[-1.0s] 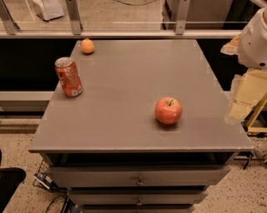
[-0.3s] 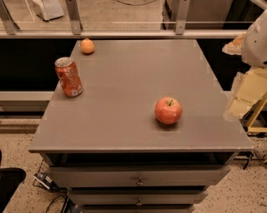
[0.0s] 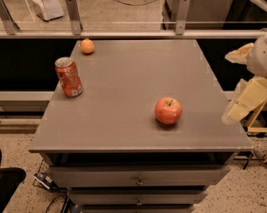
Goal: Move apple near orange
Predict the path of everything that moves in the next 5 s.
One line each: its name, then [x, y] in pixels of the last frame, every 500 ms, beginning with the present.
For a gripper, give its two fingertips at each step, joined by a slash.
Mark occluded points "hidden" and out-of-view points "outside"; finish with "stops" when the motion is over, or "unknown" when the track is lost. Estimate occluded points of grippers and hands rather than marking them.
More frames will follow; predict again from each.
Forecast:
red apple: [169, 111] [169, 111] [169, 111] [169, 111] [169, 111] [169, 111] [169, 111] [167, 110] [166, 110] [164, 106] [160, 94]
robot gripper: [225, 120]/[227, 57] [215, 122]/[225, 64] [203, 123]/[219, 69] [189, 124]/[205, 72] [175, 125]/[191, 75] [164, 126]/[180, 79] [157, 126]/[171, 84] [155, 122]/[165, 90] [153, 118]/[159, 95] [151, 113]/[157, 90] [147, 102]/[153, 78]

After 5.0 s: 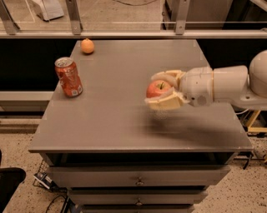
red apple: [160, 94] [148, 66] [131, 45] [124, 38] [121, 36] [122, 36] [118, 41] [118, 33] [116, 32] [112, 39] [108, 46]
robot gripper: [147, 102]/[153, 78] [135, 75]/[141, 51] [118, 55]/[124, 31] [111, 46]/[118, 24] [108, 43]/[116, 22] [109, 41]/[116, 22] [107, 45]/[113, 29] [108, 38]/[114, 22] [105, 36]/[112, 20] [100, 41]/[109, 28] [97, 48]/[106, 36]

